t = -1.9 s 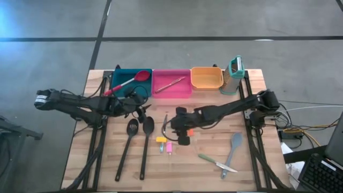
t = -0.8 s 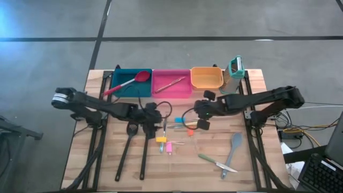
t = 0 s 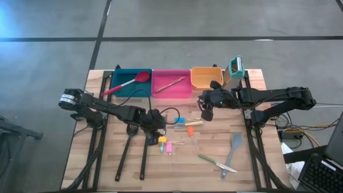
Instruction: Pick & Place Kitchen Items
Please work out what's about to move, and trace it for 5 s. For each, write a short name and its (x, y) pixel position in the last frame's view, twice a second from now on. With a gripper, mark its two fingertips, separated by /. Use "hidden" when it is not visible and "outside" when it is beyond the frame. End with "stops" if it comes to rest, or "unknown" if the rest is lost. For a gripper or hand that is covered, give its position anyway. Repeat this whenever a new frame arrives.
yellow spatula with clear handle: (170, 142) (170, 142) (170, 142) (170, 141) (170, 141) (170, 140) (170, 138) (171, 138) (171, 137) (171, 136) (172, 131)
robot's left gripper: (163, 130)/(163, 136) (164, 133)/(164, 139) (163, 137)/(162, 143) (161, 136)/(160, 143) (161, 138)/(161, 141) (160, 139)/(160, 140) (162, 138)/(161, 141) (163, 136)/(162, 143) (164, 134)/(163, 141) (163, 136)/(163, 136) (163, 134)/(163, 134)

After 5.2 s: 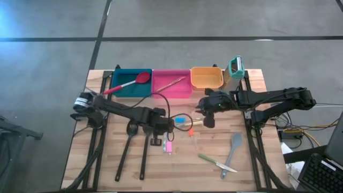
yellow spatula with clear handle: (173, 129) (174, 124) (175, 120) (176, 117) (176, 117) (180, 110) (191, 90) (201, 76) (208, 76) (209, 78) (207, 79)
robot's left gripper: (164, 131)/(164, 131) (164, 123)/(164, 123) (163, 123)/(163, 124) (162, 123)/(162, 124) (162, 123)/(162, 124) (161, 121)/(161, 124) (162, 111)/(162, 113) (170, 108)/(170, 110) stops
robot's right gripper: (195, 112)/(195, 109) (190, 116)/(189, 113) (184, 118)/(183, 114) (182, 119)/(181, 115) (181, 117)/(180, 117) (185, 113)/(185, 113) (198, 96)/(198, 96) (208, 79)/(208, 79) (211, 77)/(211, 77) (210, 78)/(210, 78) (210, 81)/(210, 80)

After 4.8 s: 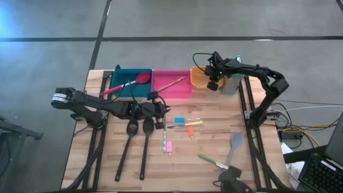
robot's left gripper: (170, 107)/(171, 109) (170, 107)/(170, 109) (170, 107)/(171, 109) (170, 107)/(170, 109) (170, 107)/(170, 109) (157, 114)/(157, 115) (139, 128)/(140, 130) (126, 139)/(127, 141) (122, 138)/(127, 142) (124, 143)/(129, 146) (125, 143)/(129, 146)
robot's right gripper: (210, 79)/(210, 79) (210, 80)/(210, 78) (205, 76)/(206, 75) (203, 83)/(203, 82) (206, 96)/(206, 94) (205, 116)/(205, 115) stops

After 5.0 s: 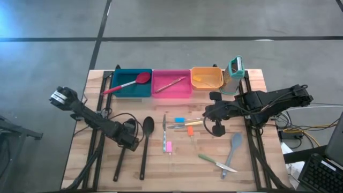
black slotted spoon: (125, 147) (125, 143) (138, 127) (138, 100) (122, 77) (122, 80) (124, 82) stops
robot's left gripper: (125, 143)/(129, 146) (128, 142)/(130, 144) (146, 127)/(147, 129) (148, 95)/(149, 97) (125, 74)/(126, 76) (126, 78)/(127, 81) (128, 80)/(129, 82) (128, 82)/(128, 84) stops

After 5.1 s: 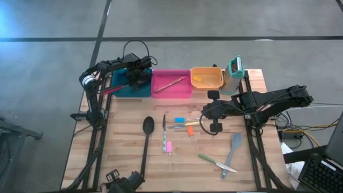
robot's left gripper: (129, 80)/(131, 85) (123, 76)/(126, 81) (132, 80)/(134, 85) (147, 92)/(149, 97) (164, 107)/(165, 113) (165, 102)/(167, 108) stops
robot's right gripper: (202, 112)/(202, 112) (201, 112)/(201, 112) (201, 112)/(201, 112) (201, 112)/(201, 112) (207, 116)/(207, 116) (211, 134)/(211, 134) (208, 158)/(208, 158) (208, 169)/(210, 166) (210, 166)/(212, 160) (213, 165)/(215, 161) (215, 163)/(215, 162)

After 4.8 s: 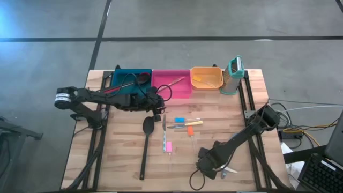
green-handled knife: (218, 164) (222, 157) (220, 142) (214, 126) (208, 116) (206, 112) (204, 111) (201, 110) stops
robot's left gripper: (166, 101)/(167, 107) (166, 101)/(167, 107) (167, 101)/(168, 107) (170, 105)/(170, 111) (176, 105)/(176, 111) (184, 105)/(183, 111) (189, 104)/(188, 110) (187, 105)/(186, 112) (188, 104)/(187, 111) (185, 105)/(185, 111) (185, 106)/(185, 109)
robot's right gripper: (214, 164)/(214, 163) (218, 156)/(219, 155) (217, 140)/(218, 139) (212, 125)/(212, 124) (205, 115)/(205, 114) (204, 111)/(204, 110) (200, 111)/(200, 110) (199, 110)/(199, 109) stops

